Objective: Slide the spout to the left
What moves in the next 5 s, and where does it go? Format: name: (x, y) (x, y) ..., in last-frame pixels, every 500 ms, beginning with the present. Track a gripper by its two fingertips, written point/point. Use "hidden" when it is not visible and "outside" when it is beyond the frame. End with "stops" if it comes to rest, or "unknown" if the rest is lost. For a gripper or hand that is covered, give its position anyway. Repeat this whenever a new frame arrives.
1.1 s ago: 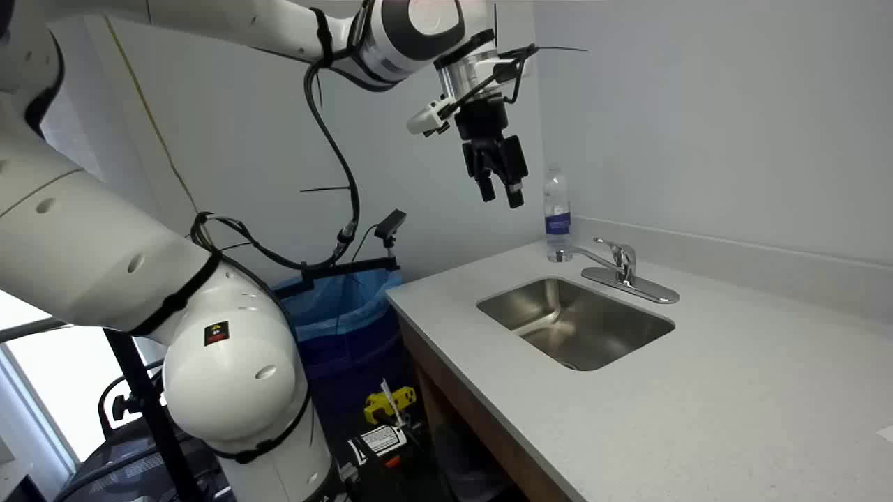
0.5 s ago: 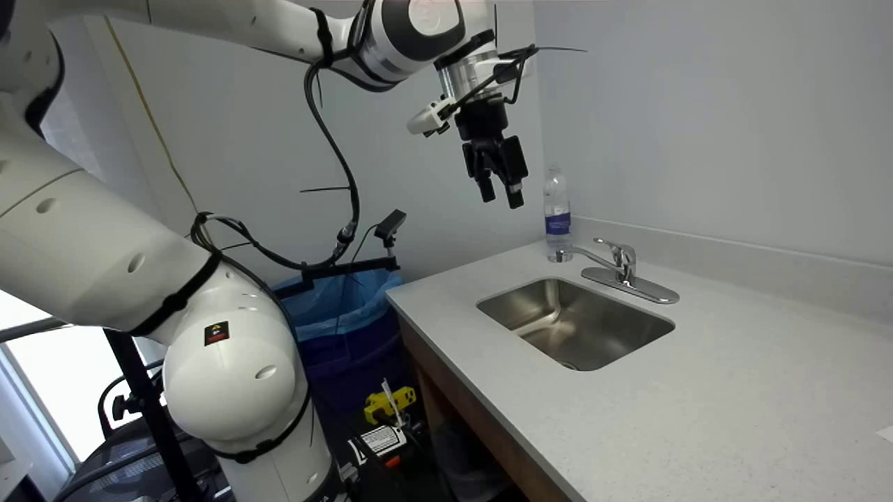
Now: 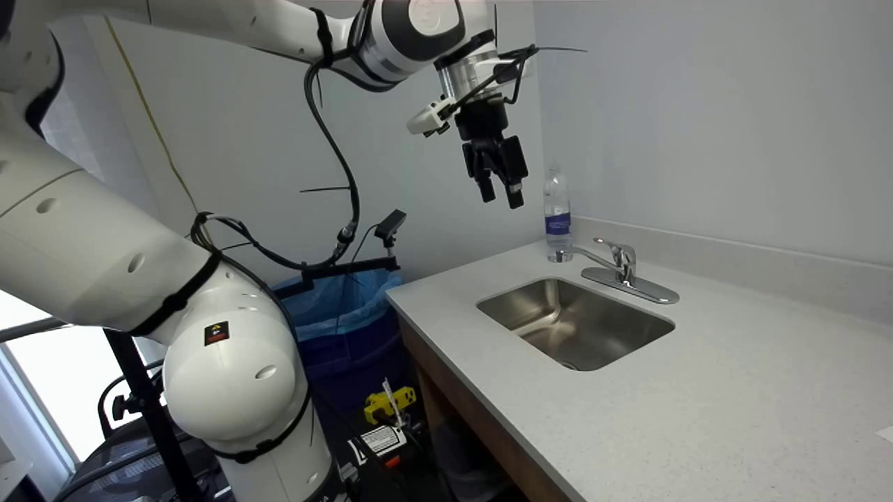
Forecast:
gripper: (518, 206)/(492, 201) (518, 208)/(493, 203) (542, 229)/(515, 223) (581, 263)/(552, 253) (599, 279)/(571, 265) (601, 281)/(574, 267) (603, 282)/(575, 267) (603, 276)/(579, 260) (585, 274)/(564, 257) (573, 270)/(555, 252) (578, 263)/(562, 244)

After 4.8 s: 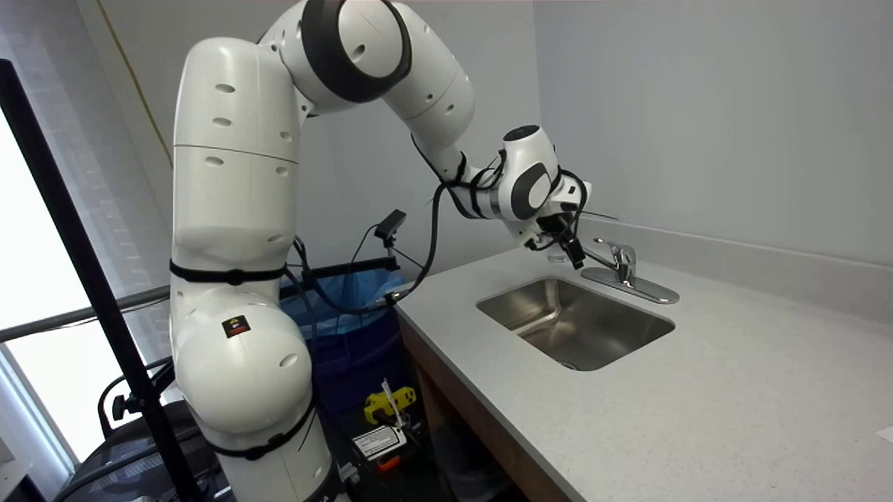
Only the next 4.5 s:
gripper: (577, 266)/(560, 246) (580, 260)/(565, 240) (585, 256)/(570, 236) (586, 257)/(572, 237) (591, 260)/(576, 241) (596, 248)/(579, 229) (596, 218)/(576, 199) (601, 198)/(579, 178) stops

